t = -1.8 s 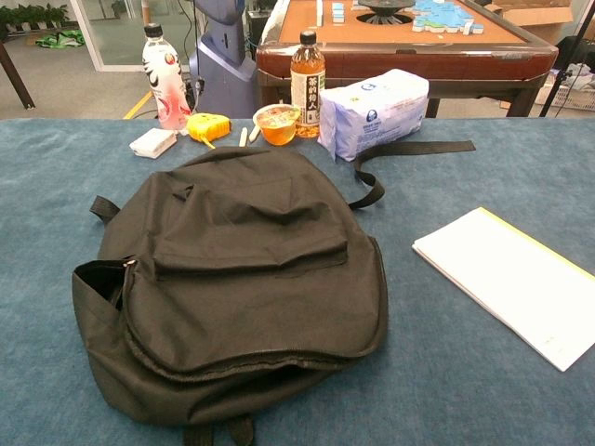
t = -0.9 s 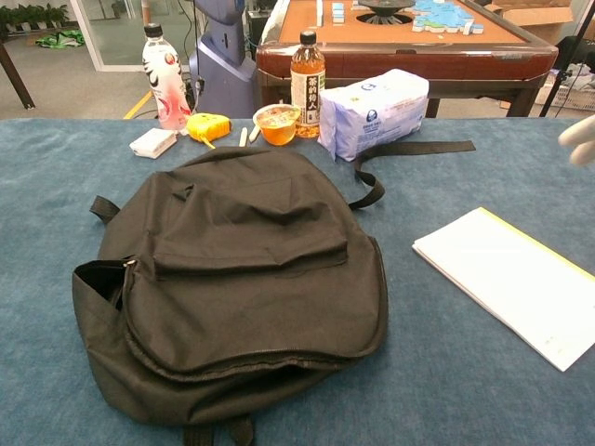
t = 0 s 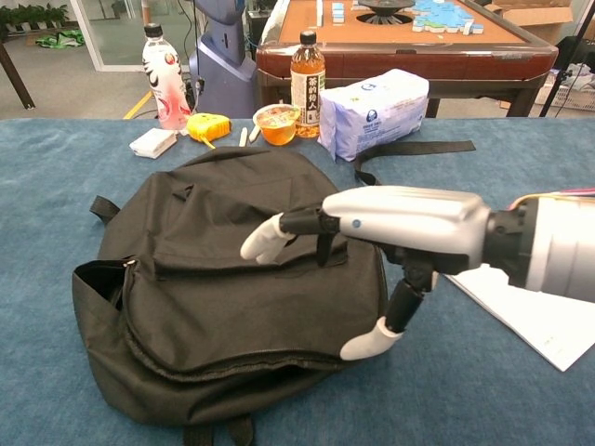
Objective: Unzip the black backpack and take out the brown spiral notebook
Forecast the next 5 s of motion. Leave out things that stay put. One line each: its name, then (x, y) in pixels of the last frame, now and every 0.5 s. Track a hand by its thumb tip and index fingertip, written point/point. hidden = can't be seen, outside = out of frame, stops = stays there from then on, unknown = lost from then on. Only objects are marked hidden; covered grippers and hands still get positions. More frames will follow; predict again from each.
black backpack: (232, 285) (232, 285) (232, 284) (231, 284) (230, 283) (230, 283) (231, 278) (231, 272) (229, 268) stops
left robot hand: outside outside outside outside outside outside outside (22, 154)/(52, 149) (73, 194)/(98, 184) (132, 250)/(147, 235) (147, 290)/(201, 243)
right robot hand: (342, 354)/(244, 256) (284, 386)/(184, 283) (276, 352)/(197, 256) (262, 320)/(206, 264) (252, 307)/(219, 281) (250, 288)/(235, 271) (261, 212)/(257, 190) (264, 170)/(261, 146) (247, 161)/(243, 137) (236, 153)/(233, 130) (234, 154)/(230, 131)

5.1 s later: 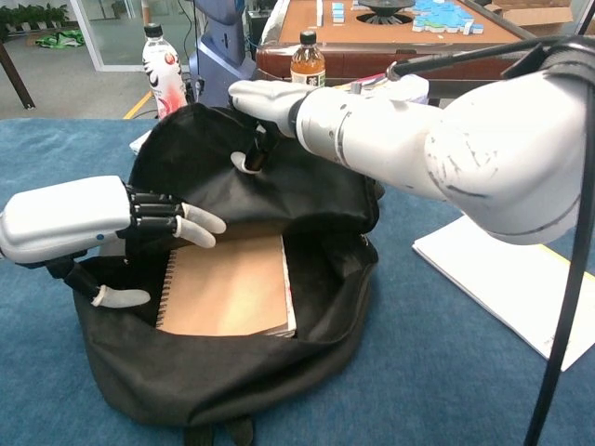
black backpack: (227, 266) (227, 266) (230, 268) (232, 271) (238, 270) (243, 266) (244, 264) (242, 262) (242, 264) (241, 271) (241, 279)
brown spiral notebook: (227, 281) (227, 281) (227, 281) (227, 281) (234, 275) (245, 266) (252, 259) (253, 245) (225, 224) (103, 120) (69, 86)
left robot hand: (148, 297)/(213, 242) (140, 315)/(210, 273) (153, 315)/(219, 272) (160, 320)/(226, 277) (175, 319)/(234, 272) (197, 304)/(233, 274) (205, 279)/(230, 271) (191, 240)/(218, 236) (155, 176)/(179, 151) (59, 35)/(81, 20) (29, 3)/(54, 1)
right robot hand: (233, 155)/(230, 132) (237, 161)/(233, 138) (240, 162)/(236, 138) (242, 163)/(239, 140) (247, 159)/(244, 136) (254, 153)/(251, 131) (261, 149)/(258, 128) (267, 151)/(264, 131) (273, 155)/(271, 135) (278, 173)/(274, 150) (323, 244)/(269, 181)

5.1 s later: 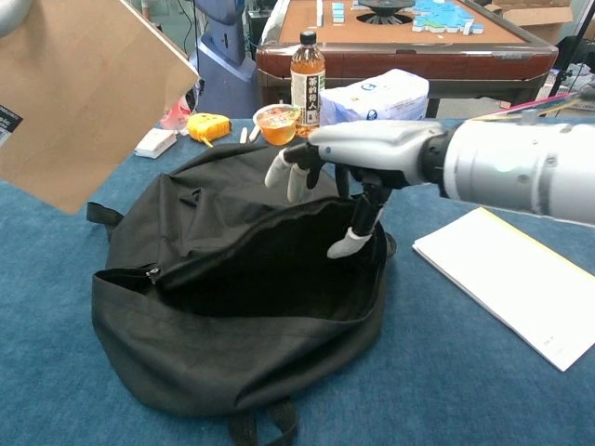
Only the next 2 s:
brown spiral notebook: (65, 82) (106, 142) (137, 199) (170, 256) (170, 256)
left robot hand: (25, 0)/(51, 0) (117, 86)/(135, 81) (177, 166)/(195, 141) (126, 146)/(166, 78) (0, 155)/(22, 91)
right robot hand: (329, 255)/(268, 185) (436, 174)/(364, 64) (549, 127)/(487, 11) outside outside

